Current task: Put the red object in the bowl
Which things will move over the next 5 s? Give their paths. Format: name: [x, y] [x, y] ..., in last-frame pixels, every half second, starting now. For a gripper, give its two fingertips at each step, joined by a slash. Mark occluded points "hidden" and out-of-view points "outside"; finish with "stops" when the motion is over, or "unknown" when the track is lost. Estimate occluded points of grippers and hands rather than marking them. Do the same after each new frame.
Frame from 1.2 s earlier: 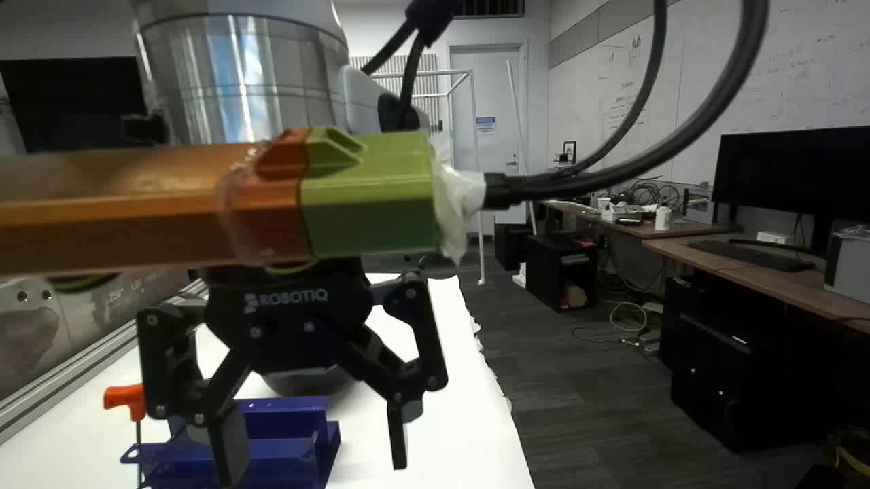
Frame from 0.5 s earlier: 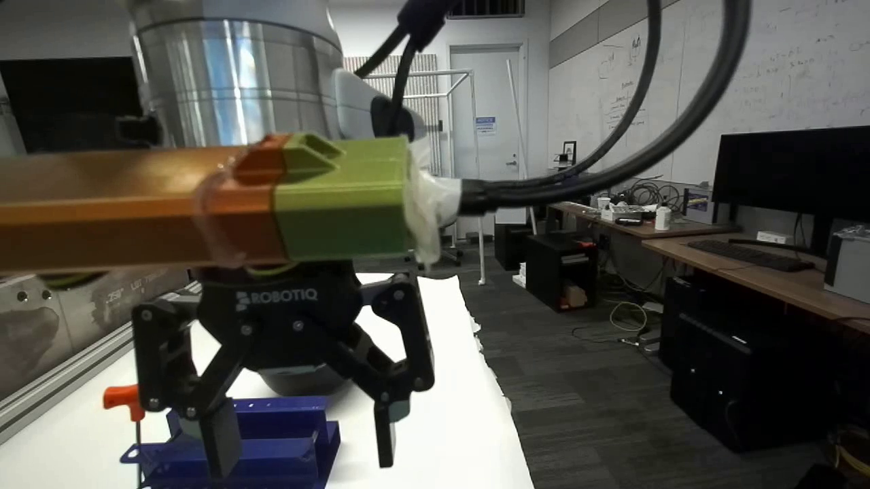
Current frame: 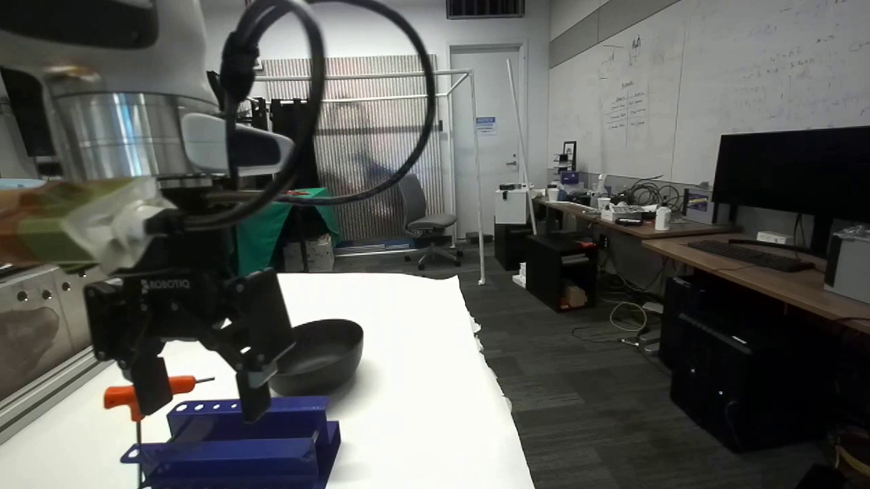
red T-handle hex key: [147, 405] [147, 405] [147, 405] [143, 401] [138, 396] [158, 371] [204, 321] [251, 271] [293, 298] [319, 343] [321, 358]
gripper: [256, 414]/[161, 409] [196, 407]/[136, 398] [177, 377]/[133, 357] [179, 404]/[147, 382] [158, 421]/[148, 414] [152, 393]/[148, 392] [177, 293]/[172, 292] [260, 249]/[255, 247] [308, 309]/[304, 307] [325, 347]/[321, 344] [346, 351]/[318, 335]

